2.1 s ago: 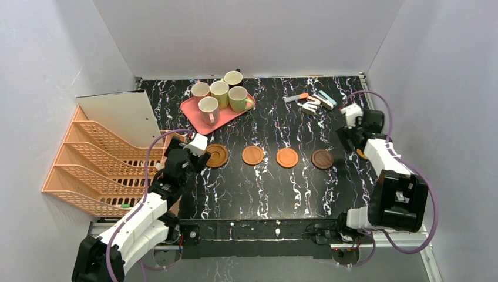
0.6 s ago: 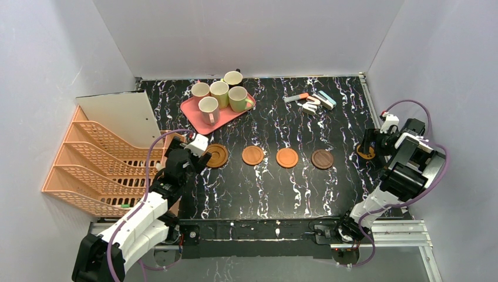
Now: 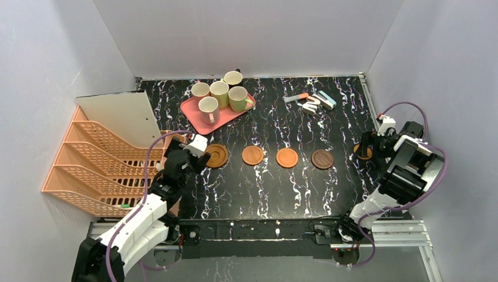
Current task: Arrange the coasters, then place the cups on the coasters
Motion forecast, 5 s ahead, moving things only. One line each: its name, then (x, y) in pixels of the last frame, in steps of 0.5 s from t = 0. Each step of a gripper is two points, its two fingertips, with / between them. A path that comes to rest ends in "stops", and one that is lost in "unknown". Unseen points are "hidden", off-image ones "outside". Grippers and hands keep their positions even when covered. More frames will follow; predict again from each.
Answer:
orange coaster with black mark: (363, 151) (361, 152) (359, 153) (359, 154) (359, 154) (359, 154) (359, 154) (359, 154) (359, 154) (358, 157) (357, 160)
robot's right gripper: (356, 153)/(374, 152) (354, 157)/(372, 156) (353, 161)/(370, 159) (350, 166)/(367, 163) (349, 171)/(367, 168) (349, 142)/(369, 139) (348, 137)/(368, 135) (356, 139)/(377, 138) (362, 143)/(384, 142) (359, 148)/(380, 147) (360, 142)/(383, 141)

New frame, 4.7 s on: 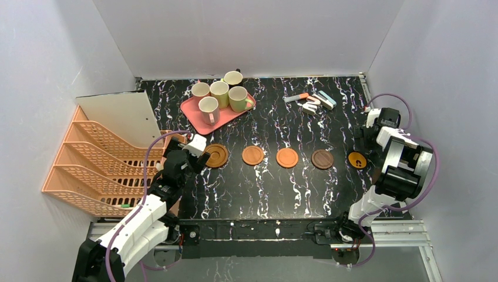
pale pink mug: (209, 111) (209, 111) (209, 111) hidden hidden hidden hidden (208, 111) (214, 111) (238, 119) (263, 131)
robot's left gripper: (176, 144)/(198, 154) (176, 145)/(198, 155) (183, 118)/(206, 129) (199, 108)/(220, 117) (202, 117)/(219, 122) (202, 117)/(217, 121) (204, 121)/(208, 122) (201, 127)/(204, 127) (206, 119)/(210, 120) (232, 122)/(235, 124) (254, 135)/(256, 137)
robot's right gripper: (359, 149)/(381, 148) (363, 118)/(386, 117) (300, 132)/(318, 122) (297, 136)/(314, 125) (297, 136)/(313, 125) (297, 136)/(314, 124) (297, 137)/(314, 125) (297, 137)/(314, 125) (299, 136)/(316, 124) (306, 129)/(326, 118) (308, 127)/(328, 117)

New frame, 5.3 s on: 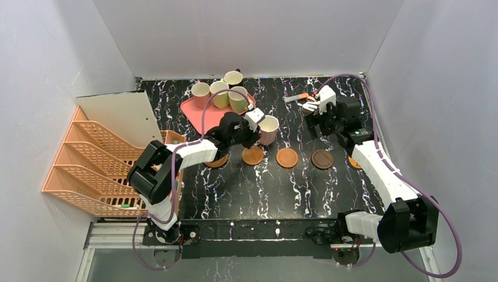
robot's left gripper: (258, 134)/(260, 136) (259, 135)/(261, 137) (257, 131)/(268, 142) (258, 133)/(271, 147) (254, 136)/(266, 151) (259, 142)/(269, 158) (254, 139)/(266, 155) (203, 129)/(221, 140) (191, 134)/(211, 143) stops
robot's right gripper: (308, 127)/(328, 117) (306, 128)/(326, 118) (303, 131)/(321, 121) (303, 132)/(321, 121) (303, 132)/(321, 121) (303, 133)/(321, 122) (291, 139)/(307, 127) (274, 134)/(291, 123) (258, 135)/(277, 124) (262, 133)/(280, 122) (267, 137)/(285, 126)

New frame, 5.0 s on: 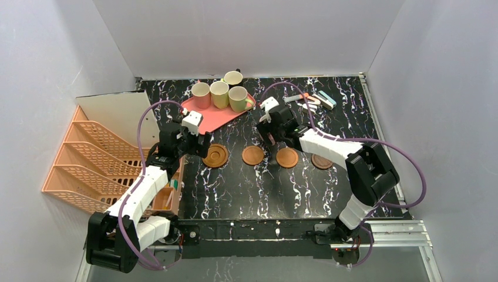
pale pink mug: (268, 130) (268, 130) (268, 129) (267, 129) (267, 129) (267, 129) (277, 120) (302, 117) (331, 126) (360, 135) (365, 143)
robot's right gripper: (267, 137)/(285, 126) (267, 140)/(281, 130) (271, 138)/(280, 132) (272, 135)/(276, 133) (271, 136)/(277, 132) (273, 135)/(275, 133) (283, 129)/(285, 128) (320, 120)/(323, 119) (375, 133)/(378, 133) (375, 146)/(379, 145) (370, 152)/(373, 151)

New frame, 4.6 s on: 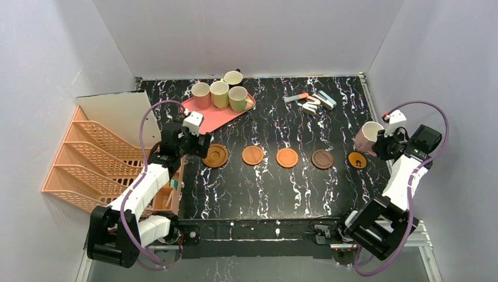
pale pink mug: (368, 138) (364, 144) (363, 145) (363, 149) stops
robot's right gripper: (374, 146)/(377, 146) (370, 153)/(373, 152) (370, 153)/(373, 152) (371, 156)/(374, 155) (368, 163)/(371, 162) (369, 161)/(372, 161) (368, 161)/(371, 161) (367, 161)/(371, 161) (362, 160)/(377, 157) (370, 138)/(396, 132) (311, 116)/(327, 104)

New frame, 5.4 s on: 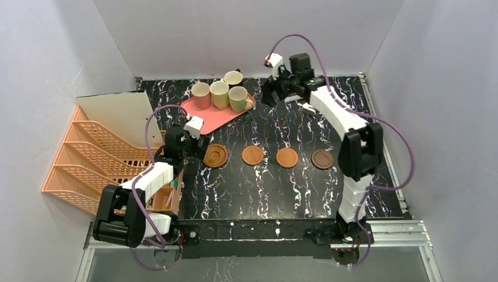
green mug: (240, 99) (240, 99) (239, 99) (240, 99) (244, 97) (269, 101) (313, 123) (316, 133) stops
robot's left gripper: (185, 137)/(205, 146) (186, 142)/(206, 151) (187, 142)/(207, 151) (187, 141)/(207, 151) (187, 141)/(207, 151) (187, 141)/(207, 151) (183, 140)/(204, 149) (186, 148)/(206, 158) stops
robot's right gripper: (262, 101)/(274, 87) (245, 106)/(256, 95) (241, 108)/(248, 100) (245, 106)/(246, 105) (252, 104)/(253, 103) (278, 109)/(280, 107) (322, 134)/(325, 132) (324, 144)/(327, 143) stops

